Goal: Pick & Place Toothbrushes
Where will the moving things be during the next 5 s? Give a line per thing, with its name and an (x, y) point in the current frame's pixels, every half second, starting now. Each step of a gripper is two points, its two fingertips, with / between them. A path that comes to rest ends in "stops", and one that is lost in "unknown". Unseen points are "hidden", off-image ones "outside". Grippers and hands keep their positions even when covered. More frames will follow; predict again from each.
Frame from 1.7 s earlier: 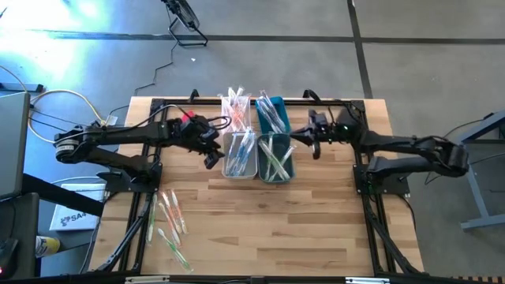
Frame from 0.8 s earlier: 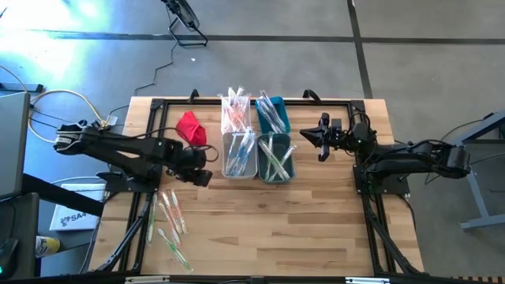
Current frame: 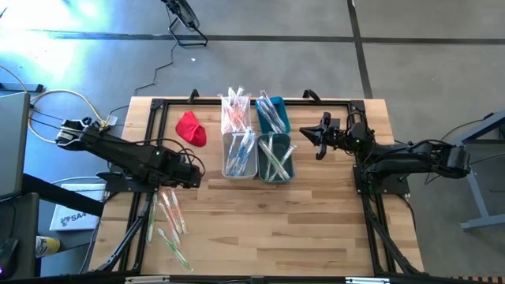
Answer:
wrapped orange toothbrush: (179, 211) (179, 211) (179, 211) (179, 211) (179, 211) (179, 211) (179, 211) (181, 212) (186, 210) (193, 204) (195, 200)
robot's left gripper: (177, 184)/(188, 185) (177, 186)/(187, 187) (174, 192)/(184, 194) (171, 201)/(182, 203) (173, 201)/(183, 202) (173, 202)/(183, 202) (172, 201)/(182, 202) (172, 201)/(182, 202) (181, 198)/(185, 199) (198, 190)/(198, 190) (199, 188)/(200, 188)

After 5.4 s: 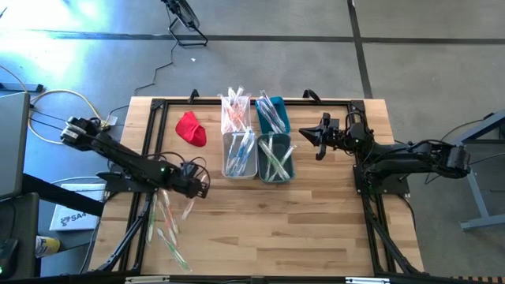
wrapped orange toothbrush: (195, 199) (205, 184) (217, 165) (228, 154) (238, 145) (240, 132) (237, 116) (231, 105) (230, 108) (232, 109) (235, 109)
robot's left gripper: (200, 186)/(201, 186) (210, 173)/(211, 173) (222, 156)/(222, 157) (232, 142)/(232, 142) (244, 139)/(244, 140) (250, 131)/(250, 132) (242, 108)/(242, 108) (233, 96)/(234, 97) (231, 99)/(232, 100) (231, 102)/(233, 103) (230, 100)/(236, 104)
robot's right gripper: (300, 130)/(300, 130) (300, 130)/(300, 130) (300, 130)/(300, 129) (297, 135)/(297, 135) (282, 138)/(282, 136) (268, 148)/(268, 139) stops

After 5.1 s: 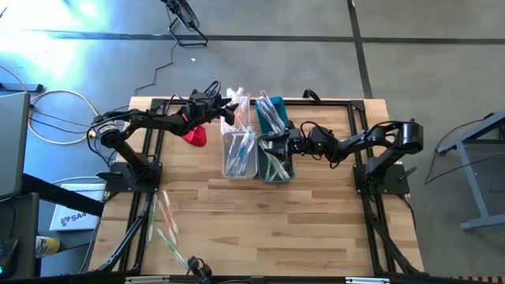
robot's left gripper: (232, 100)/(238, 105) (236, 106)/(241, 110) (237, 108)/(242, 112) (230, 124)/(233, 132) (221, 156)/(219, 166) (220, 161)/(218, 171) (220, 162)/(219, 172) (220, 162)/(219, 170) (219, 173)/(220, 178) (182, 188)/(191, 190) (166, 205)/(177, 206)

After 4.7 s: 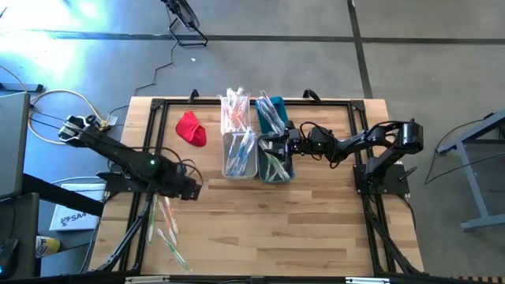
wrapped orange toothbrush: (170, 211) (170, 211) (170, 211) (171, 211) (171, 211) (172, 211) (172, 211) (172, 211) (172, 211) (173, 212) (181, 215)
robot's left gripper: (178, 195)/(188, 197) (164, 208)/(175, 210) (171, 213)/(182, 215) (168, 214)/(178, 216) (170, 211)/(180, 213) (174, 211)/(184, 214) (170, 211)/(180, 214) (169, 207)/(180, 210) (168, 206)/(178, 209) (166, 205)/(177, 207) (175, 207)/(185, 210)

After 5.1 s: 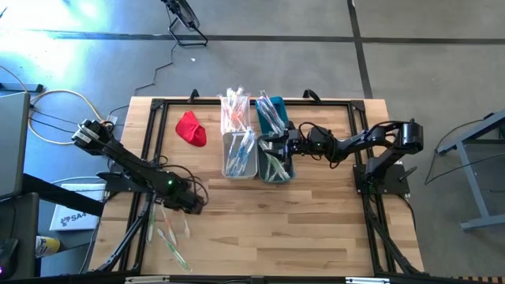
wrapped orange toothbrush: (184, 215) (185, 213) (186, 211) (186, 213) (185, 215) (190, 206) (198, 191) (211, 165) (219, 137) (223, 117) (230, 110)
robot's left gripper: (178, 208)/(188, 211) (180, 205)/(190, 208) (181, 205)/(187, 207) (183, 206)/(185, 206) (187, 207)/(188, 207) (191, 204)/(192, 204) (200, 184)/(201, 185) (216, 161)/(217, 162) (221, 132)/(222, 132) (223, 109)/(224, 109) (238, 95)/(238, 95)

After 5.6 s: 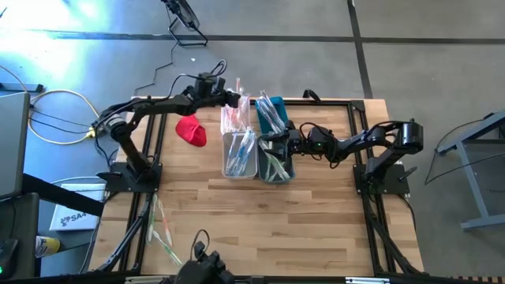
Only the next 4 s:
robot's left gripper: (238, 96)/(239, 96) (238, 99)/(239, 99) (236, 99)/(242, 100) (241, 97)/(246, 98) (247, 110)/(249, 111) (254, 128)/(255, 130) (255, 127)/(256, 129) (253, 118)/(256, 120) (237, 123)/(241, 127)

